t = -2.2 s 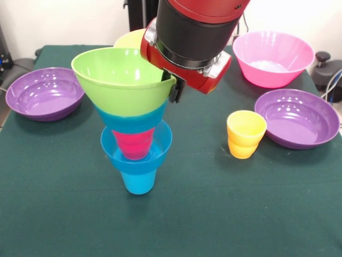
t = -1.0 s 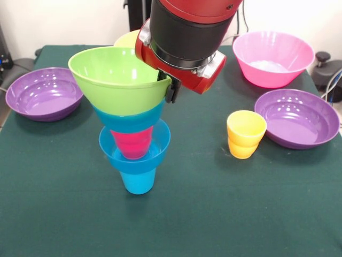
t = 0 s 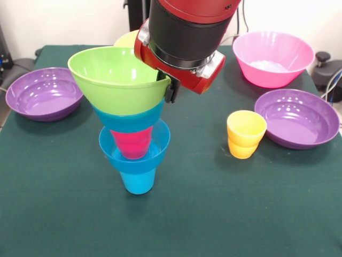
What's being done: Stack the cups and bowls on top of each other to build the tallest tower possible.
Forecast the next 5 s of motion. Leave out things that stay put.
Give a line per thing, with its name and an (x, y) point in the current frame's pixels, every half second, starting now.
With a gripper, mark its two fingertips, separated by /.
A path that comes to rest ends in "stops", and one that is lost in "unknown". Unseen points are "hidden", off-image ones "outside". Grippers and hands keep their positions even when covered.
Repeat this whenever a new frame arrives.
robot gripper: (160, 96)/(169, 102) (160, 96)/(169, 102) (160, 96)/(169, 102) (159, 96)/(170, 102) (153, 93)/(176, 106) (147, 91)/(180, 109) (146, 91)/(180, 109) (147, 89)/(180, 107) (147, 75)/(180, 94) (149, 61)/(184, 80) (157, 55)/(196, 72)

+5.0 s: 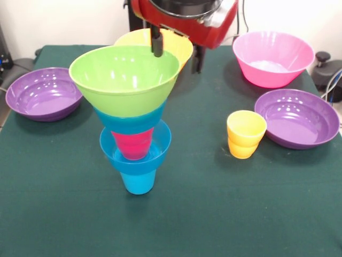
robot gripper: (157, 55)/(196, 72) (188, 56)/(230, 69) (205, 50)/(248, 59) (244, 36)/(290, 41) (278, 39)/(322, 46) (280, 51)/(317, 62) (258, 61)/(294, 69) (244, 70)/(278, 79) (243, 91)/(277, 99) (243, 106)/(276, 115) (237, 102)/(266, 111)

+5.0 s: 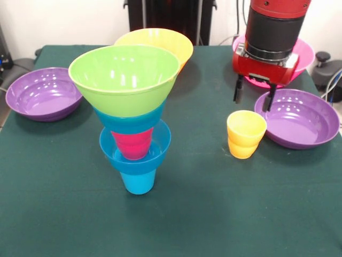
shallow purple bowl: (297, 119) (297, 119) (297, 119) (297, 119) (293, 114) (286, 107) (273, 98) (276, 99) (284, 108) (291, 116) (294, 119)
robot gripper: (237, 102)/(266, 111) (231, 95)/(259, 104) (248, 89)/(275, 97) (262, 88)/(287, 95) (254, 94)/(278, 101) (236, 102)/(258, 110) (234, 104)/(256, 112) (234, 105)/(256, 113) (239, 104)/(261, 113) (245, 108)/(267, 117) (247, 115)/(270, 126)

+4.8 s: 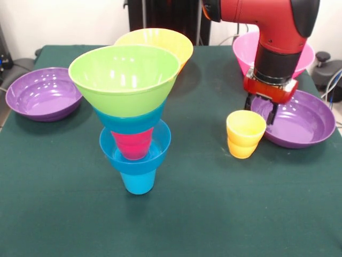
shallow purple bowl: (293, 118) (294, 119) (301, 123) (306, 124) (311, 124) (323, 110) (337, 83) (341, 54) (340, 49) (306, 49) (279, 45)
robot gripper: (247, 114)/(269, 124) (248, 117)/(270, 128) (256, 120)/(270, 127) (261, 118)/(273, 123) (268, 109)/(277, 112) (279, 92)/(289, 95) (294, 67)/(305, 71) (300, 43)/(314, 46) (283, 39)/(297, 42) (247, 39)/(260, 40) (222, 38)/(233, 37)

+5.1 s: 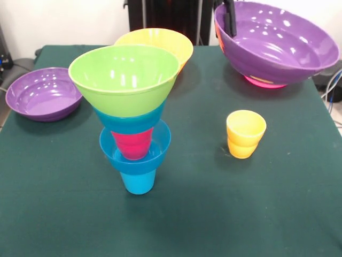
shallow purple bowl: (277, 43) (313, 13) (326, 0) (319, 0) (304, 0) (279, 0) (257, 0) (254, 0) (252, 0) (240, 6) (223, 12)
robot gripper: (220, 37)/(231, 36) (254, 0)/(266, 0) outside outside outside outside outside outside (197, 5)/(208, 0) (186, 11)/(197, 4) (172, 19)/(184, 12)

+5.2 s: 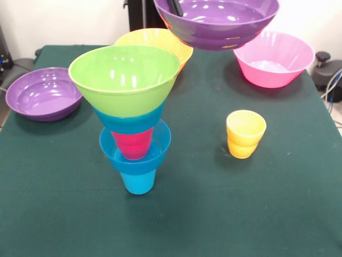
shallow purple bowl: (216, 14) (211, 11) (189, 12) (191, 17) (195, 19) (195, 19) (193, 17) (195, 14) (186, 15) (181, 16) (181, 17)
robot gripper: (167, 22)/(178, 15) (162, 20)/(173, 13) (144, 24)/(154, 16) (147, 28)/(158, 21) (152, 31)/(162, 24) (152, 31)/(163, 23) (152, 28)/(162, 20) (152, 26)/(163, 18) (143, 26)/(154, 18) (137, 25)/(148, 17) (137, 26)/(148, 18)

